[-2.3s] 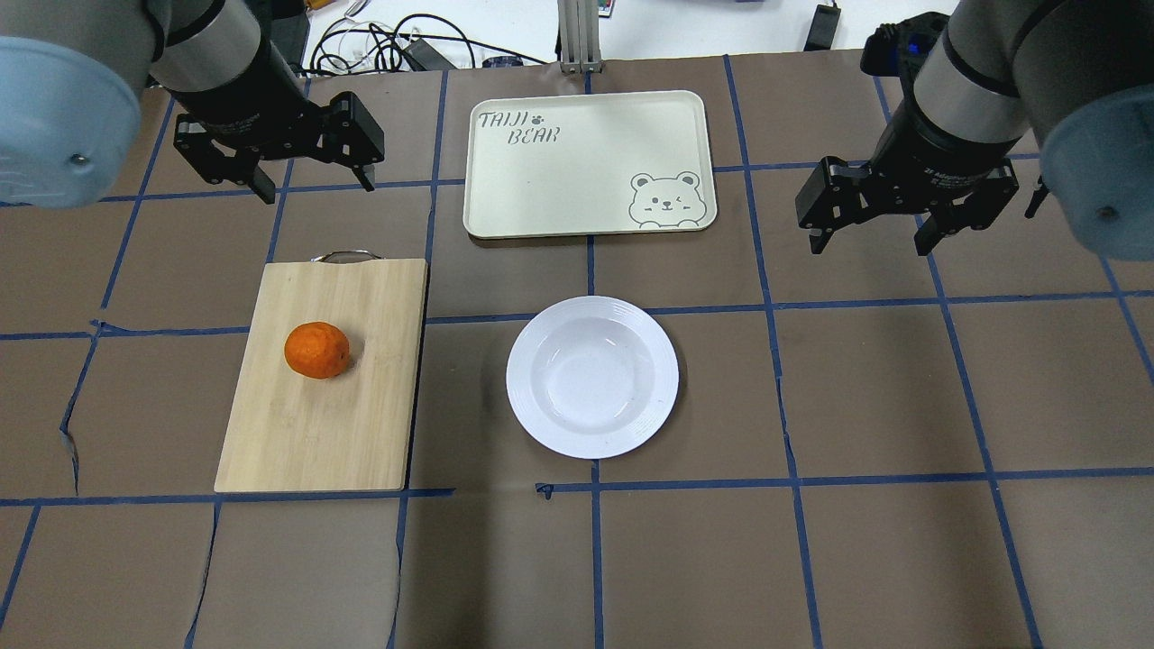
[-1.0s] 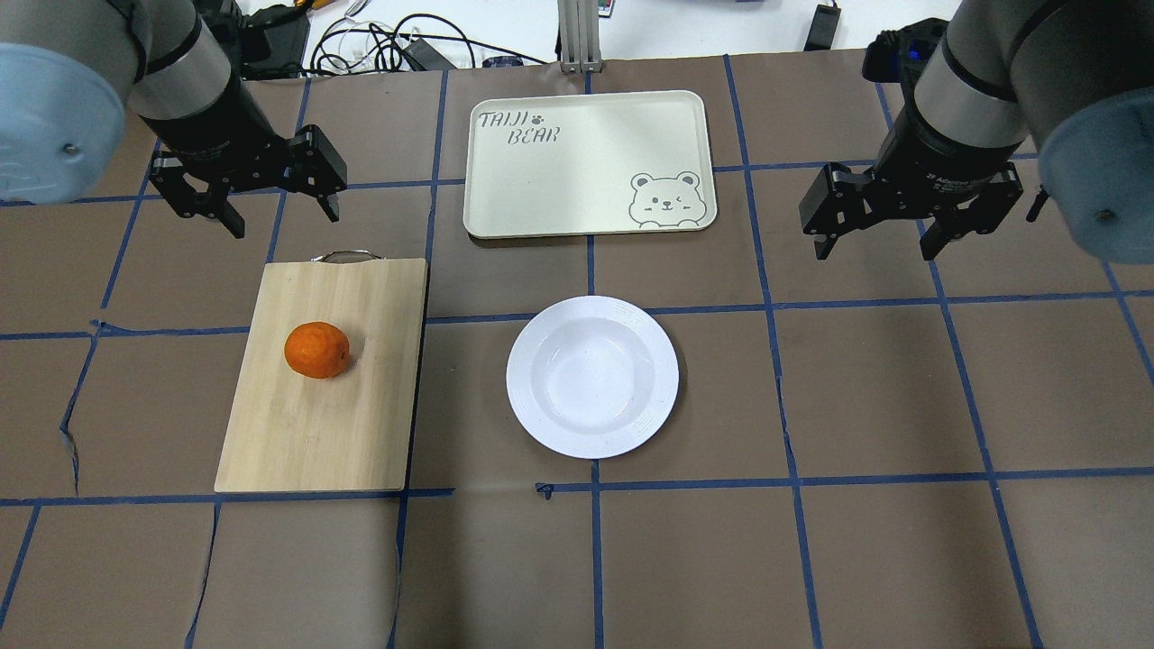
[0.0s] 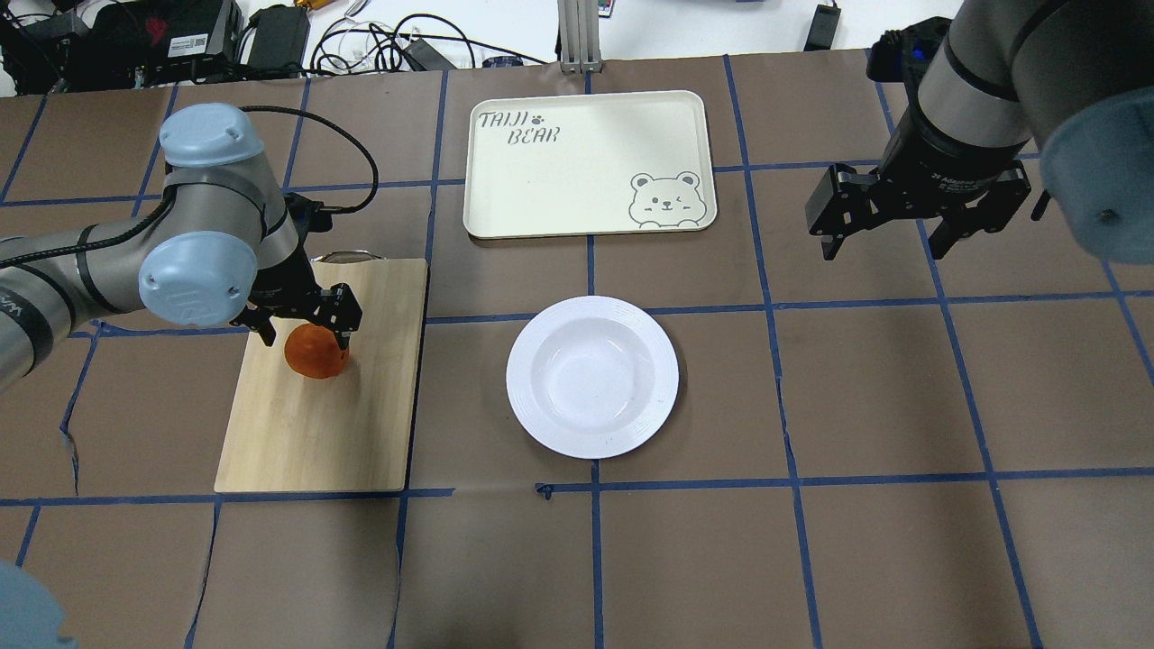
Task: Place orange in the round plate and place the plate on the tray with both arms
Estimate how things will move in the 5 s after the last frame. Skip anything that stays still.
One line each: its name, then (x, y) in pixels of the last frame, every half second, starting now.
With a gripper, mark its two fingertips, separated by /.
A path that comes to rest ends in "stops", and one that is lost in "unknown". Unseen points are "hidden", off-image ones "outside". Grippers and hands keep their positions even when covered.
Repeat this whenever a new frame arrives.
orange: (317, 350) (324, 337) (336, 319) (479, 326) (559, 360) (587, 377) (591, 376) (586, 385) stops
robot's left gripper: (275, 340)/(343, 342) (292, 352)/(346, 356) (317, 323)/(369, 323) (457, 331)/(510, 320) (556, 366)/(610, 358) (555, 386)/(608, 381) (539, 323)/(607, 310) (387, 233)/(471, 223) (303, 187)/(393, 179) (304, 190)/(393, 179) (292, 196)/(384, 185)
robot's right gripper: (830, 252)/(927, 252) (829, 253)/(926, 253) (831, 254)/(928, 254) (833, 255)/(930, 255) (833, 256)/(931, 255) (830, 256)/(927, 256) (829, 252)/(924, 253) (806, 242)/(889, 255) (730, 241)/(793, 264) (677, 267)/(726, 290) (656, 295)/(698, 316)

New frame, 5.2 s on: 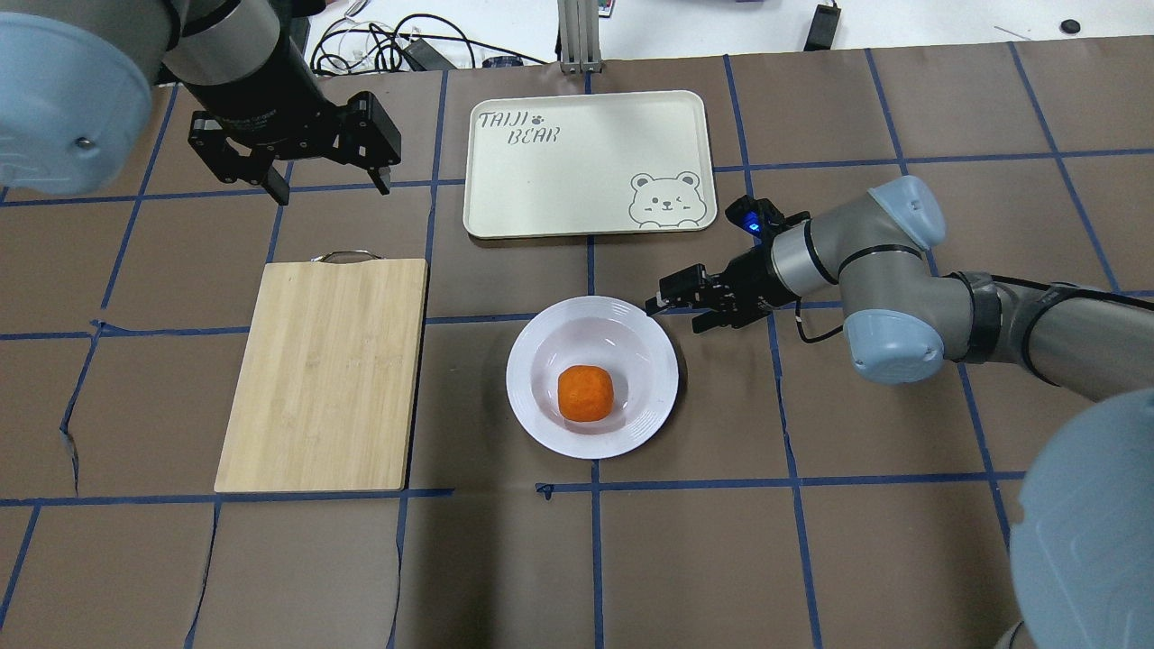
orange: (584, 393) (584, 393) (584, 393) (584, 393) (579, 393) (580, 332) (583, 298) (589, 214) (593, 171) (597, 159) (600, 147)
white round plate: (591, 377) (591, 377) (591, 377) (591, 377) (586, 376) (581, 350) (576, 292) (575, 218) (578, 181) (581, 167) (585, 154)
robot's right gripper: (648, 309)/(691, 325) (629, 328)/(673, 338) (622, 335)/(659, 342) (622, 345)/(653, 350) (627, 347)/(641, 349) (627, 329)/(631, 330) (623, 280)/(628, 280) (623, 208)/(627, 209) (623, 154)/(627, 156) (626, 141)/(630, 144) (629, 146)/(632, 148)

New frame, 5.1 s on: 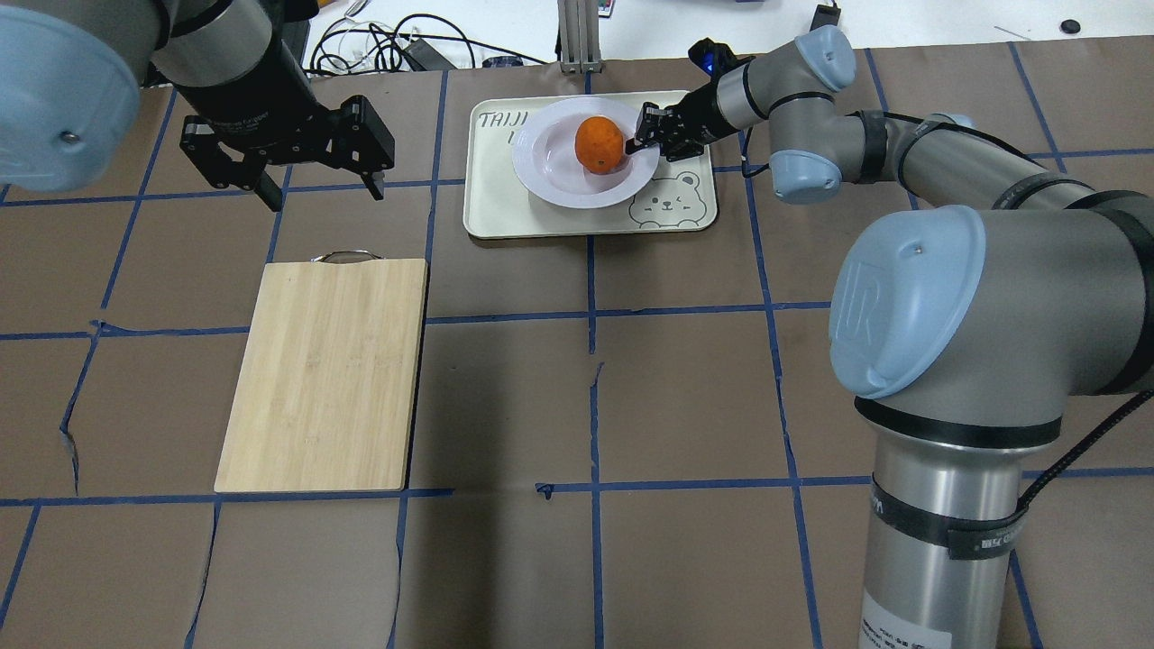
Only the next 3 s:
robot's right gripper: (629, 147)/(633, 149) (632, 138)/(657, 150) (650, 100)/(698, 120) (704, 113)/(767, 132) (767, 168)/(850, 181) (783, 197)/(872, 208) (799, 203)/(894, 212)

